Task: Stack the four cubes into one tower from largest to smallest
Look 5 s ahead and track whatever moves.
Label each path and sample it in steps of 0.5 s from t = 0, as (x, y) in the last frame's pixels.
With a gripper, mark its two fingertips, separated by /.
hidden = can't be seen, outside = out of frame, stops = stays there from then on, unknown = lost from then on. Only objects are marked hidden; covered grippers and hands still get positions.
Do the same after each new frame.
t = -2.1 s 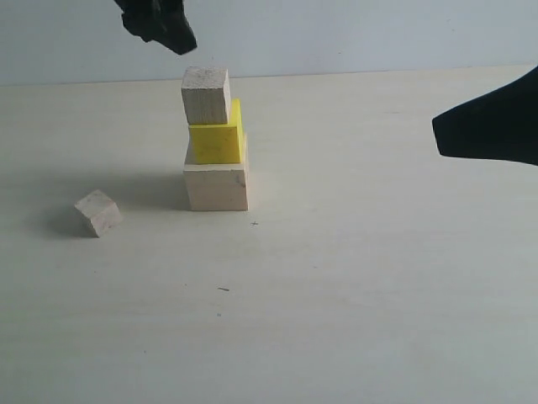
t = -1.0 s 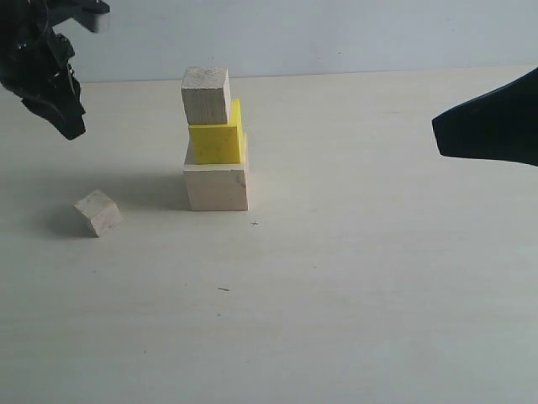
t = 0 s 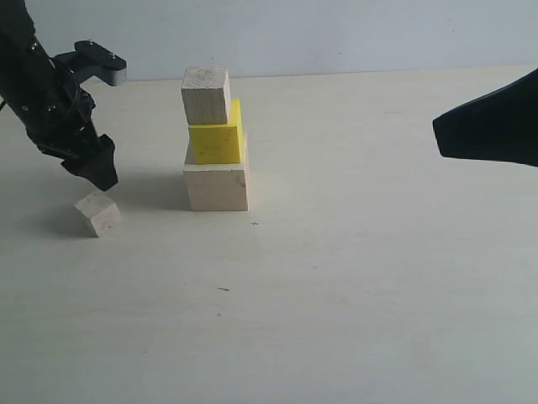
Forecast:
small wooden cube: (98, 213) (98, 213) (98, 213) (98, 213) (98, 213) (95, 211) (91, 153) (97, 31) (138, 9) (181, 19) (191, 23)
robot's left gripper: (83, 160)/(110, 187) (87, 185)/(115, 210) (84, 186)/(111, 212) (84, 185)/(112, 211) (87, 193)/(114, 219) (94, 204)/(113, 222) (95, 146)/(114, 164) outside/(110, 7) (151, 2)/(158, 16) (186, 16)/(193, 35) (192, 9)/(199, 27)
robot's right gripper: (433, 139)/(434, 139) (434, 141)/(434, 140) (434, 141)/(434, 140) (434, 141)/(434, 141) (434, 141)/(434, 141) (434, 141)/(434, 141) (434, 141)/(434, 141) (434, 141)/(434, 141) (437, 137)/(437, 137) (436, 130)/(437, 130) (435, 122)/(435, 122)

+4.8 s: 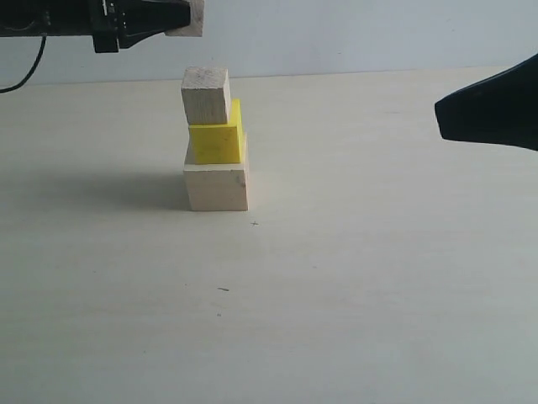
small wooden cube: (185, 14) (201, 36) (205, 50) (204, 59) (200, 63) (198, 64) (198, 64) (198, 64) (198, 64) (202, 64) (204, 64)
robot's left gripper: outside/(196, 16) (209, 27)/(215, 47) (210, 46)/(214, 68) (210, 50)/(214, 72) (209, 59)/(212, 91) (204, 54)/(208, 85) (178, 17)/(183, 49) (156, 40)/(156, 41) (164, 60)/(164, 60) (184, 59)/(184, 60) (184, 57)/(184, 57)

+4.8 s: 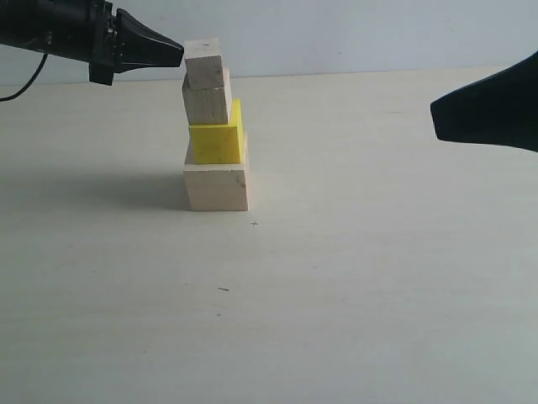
robot's left gripper: (185, 58)/(185, 59) (185, 54)/(185, 54) (184, 52)/(184, 52) (184, 61)/(184, 61) (179, 65)/(179, 65) (142, 57)/(142, 57) stops
robot's right gripper: (431, 122)/(431, 122) (430, 122)/(430, 122) (392, 64)/(392, 64) (281, 95)/(281, 95) (248, 91)/(248, 91) (249, 100)/(249, 100) (235, 74)/(236, 74) (231, 84)/(232, 84) (232, 81)/(232, 81) (223, 79)/(223, 79) (229, 85)/(229, 85)

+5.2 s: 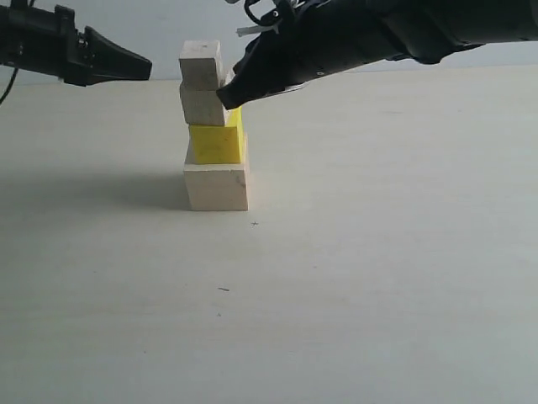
robot's left gripper: (153, 71)/(154, 72) (179, 98)/(179, 98) (188, 102)/(188, 102) (182, 106)/(182, 106) stops
robot's right gripper: (236, 77)/(236, 77) (253, 96)/(253, 96) (254, 94)/(254, 94) (250, 112)/(250, 112) (238, 117)/(238, 117) (235, 119)/(235, 119) (240, 79)/(241, 79) (235, 87)/(236, 87) (230, 86)/(230, 85) (228, 88)/(228, 87) (231, 83)/(231, 83)

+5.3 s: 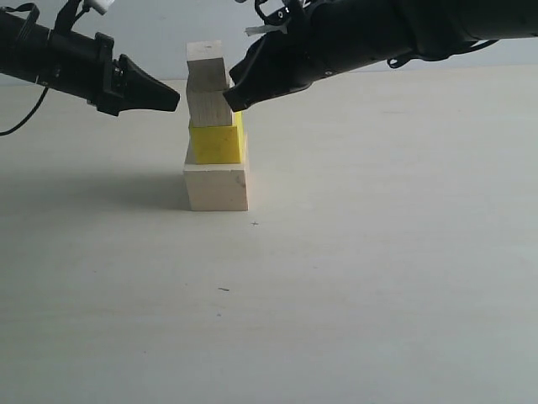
robot's left gripper: (180, 104)/(180, 104) (180, 104)/(180, 104) (180, 104)/(180, 104) (180, 104)/(180, 104) (180, 104)/(180, 104) (180, 104)/(180, 104) (179, 104)/(179, 104) (179, 104)/(179, 104) (179, 104)/(179, 104) (179, 104)/(179, 105) (95, 25)/(95, 25)
robot's right gripper: (232, 81)/(232, 81) (230, 81)/(231, 80) (228, 83)/(229, 83) (228, 84)/(228, 84) (226, 86)/(226, 86) (229, 79)/(229, 79) (233, 70)/(233, 69) (226, 75)/(227, 75) (226, 75)/(226, 75) (227, 74)/(227, 74) outside

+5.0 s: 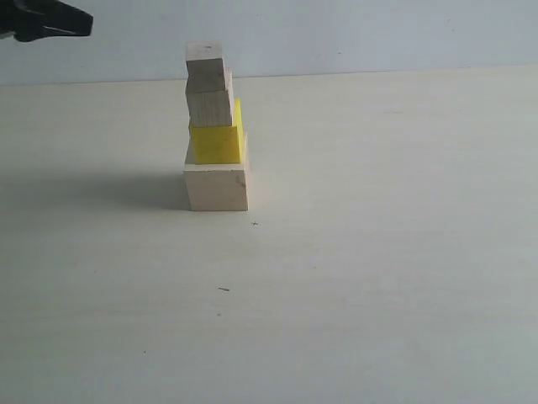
robot's left gripper: (95, 25)/(95, 25) outside outside outside outside outside outside outside outside stops

